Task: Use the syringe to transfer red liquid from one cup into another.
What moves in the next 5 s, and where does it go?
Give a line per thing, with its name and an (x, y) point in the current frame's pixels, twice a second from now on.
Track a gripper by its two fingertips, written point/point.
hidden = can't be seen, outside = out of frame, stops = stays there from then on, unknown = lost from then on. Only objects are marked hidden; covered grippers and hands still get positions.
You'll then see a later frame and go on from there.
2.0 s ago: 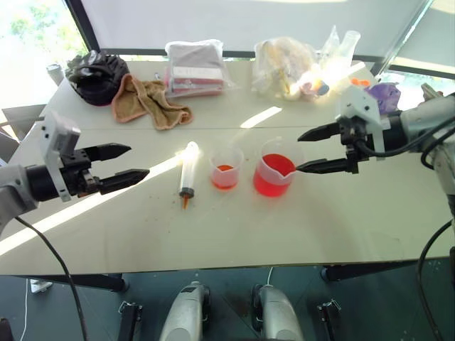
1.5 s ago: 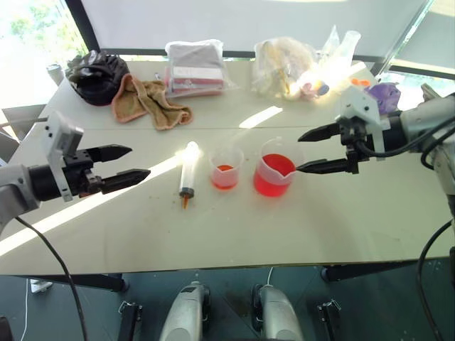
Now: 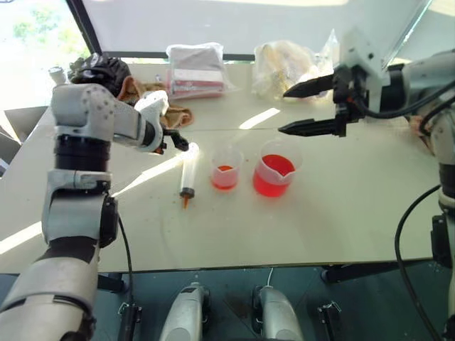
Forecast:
clear syringe with orange tip: (188, 173) (188, 173) (188, 172) (187, 164) (182, 111) (264, 57) (296, 116) (294, 126) stops
left gripper: (188, 149)/(182, 141) (197, 158)/(179, 153) (202, 163)/(178, 162) (194, 154)/(180, 154) (191, 94)/(176, 92) (286, 27)/(266, 26) (321, 95)/(302, 83) (316, 117)/(299, 104) stops
right gripper: (277, 129)/(282, 95) (275, 146)/(276, 111) (273, 156)/(272, 121) (274, 154)/(274, 119) (284, 139)/(290, 104) (308, 118)/(323, 87) (333, 86)/(353, 63) (314, 77)/(337, 58) (302, 91)/(327, 74) (306, 92)/(332, 75) (301, 88)/(307, 82)

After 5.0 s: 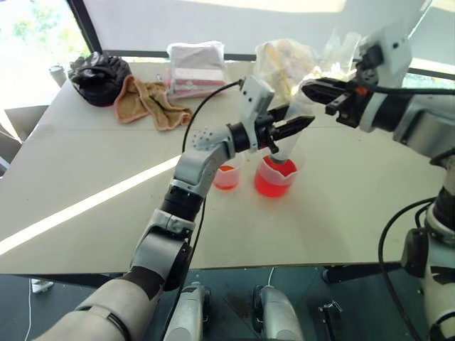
clear syringe with orange tip: (294, 126) (289, 121) (287, 121) (289, 122) (291, 124) (294, 126) (299, 124) (296, 108) (259, 94) (235, 90) (235, 98)
left gripper: (315, 117)/(297, 104) (309, 112)/(291, 98) (306, 114)/(288, 100) (307, 118)/(289, 104) (309, 120)/(290, 106) (311, 121)/(293, 107) (318, 122)/(300, 108) (316, 104)/(297, 91) (277, 88)/(258, 77) (252, 85)/(232, 74) (252, 93)/(232, 83)
right gripper: (301, 88)/(307, 82) (297, 82)/(302, 77) (294, 80)/(299, 75) (296, 79)/(302, 75) (299, 79)/(305, 74) (300, 80)/(308, 73) (311, 86)/(336, 70) (331, 60)/(353, 48) (308, 68)/(329, 58) (287, 69)/(307, 60) (267, 69)/(283, 62)

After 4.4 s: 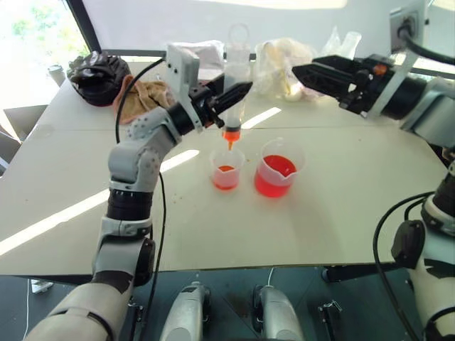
clear syringe with orange tip: (235, 88) (235, 97) (235, 105) (234, 111) (234, 115) (234, 119) (234, 121) (233, 121) (234, 114) (221, 96) (211, 124)
left gripper: (252, 83)/(232, 72) (252, 92)/(232, 81) (251, 100)/(232, 90) (250, 106)/(231, 96) (250, 108)/(231, 98) (251, 110)/(231, 100) (251, 111)/(231, 101) (250, 110)/(230, 100) (251, 102)/(231, 94) (235, 74)/(214, 71) (224, 103)/(208, 99)
right gripper: (291, 69)/(311, 60) (271, 69)/(287, 62) (250, 69)/(263, 64) (236, 67)/(244, 64) (235, 69)/(240, 66) (234, 80)/(240, 77) (230, 89)/(239, 84) (219, 96)/(237, 85) (250, 99)/(264, 86) (284, 127)/(296, 113) (282, 130)/(295, 116)

